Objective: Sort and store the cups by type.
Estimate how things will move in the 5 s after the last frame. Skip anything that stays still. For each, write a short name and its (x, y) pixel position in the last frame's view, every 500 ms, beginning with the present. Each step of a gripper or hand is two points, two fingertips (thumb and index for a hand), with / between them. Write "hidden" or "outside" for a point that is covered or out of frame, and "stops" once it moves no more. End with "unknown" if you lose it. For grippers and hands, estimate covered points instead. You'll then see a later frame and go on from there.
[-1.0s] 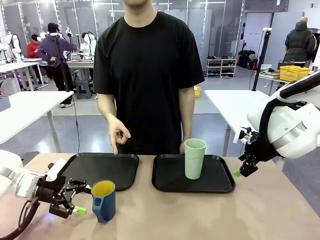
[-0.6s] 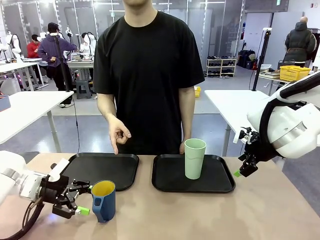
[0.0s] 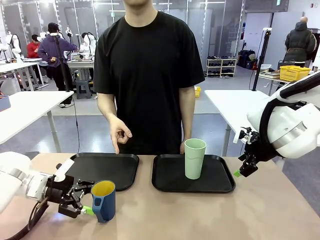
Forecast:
blue mug with yellow interior: (103, 201) (103, 201) (104, 201) (104, 199) (105, 196) (95, 180) (92, 179) (92, 170) (94, 152) stops
hand on the left: (131, 136)/(118, 153) (131, 136)/(117, 153) (130, 137)/(117, 154) (129, 137)/(117, 152) (123, 137)/(119, 143) (114, 154)/(112, 160) stops
robot's left gripper: (95, 212)/(104, 193) (100, 209)/(108, 190) (104, 211)/(112, 192) (110, 208)/(117, 193) (109, 204)/(116, 189) (100, 187)/(108, 172) (96, 189)/(104, 173) (97, 186)/(104, 170) (98, 159)/(103, 148) (100, 152)/(105, 143) (99, 153)/(104, 144)

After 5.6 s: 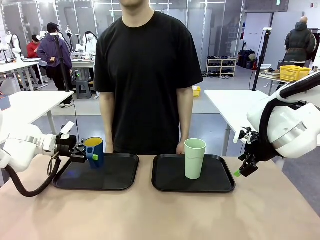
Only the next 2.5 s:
blue mug with yellow interior: (94, 152) (95, 155) (95, 157) stops
robot's left gripper: (98, 158)/(103, 148) (99, 161)/(103, 152) (99, 164)/(104, 155) (97, 166)/(102, 155) (93, 166)/(99, 155) (82, 166)/(88, 155)

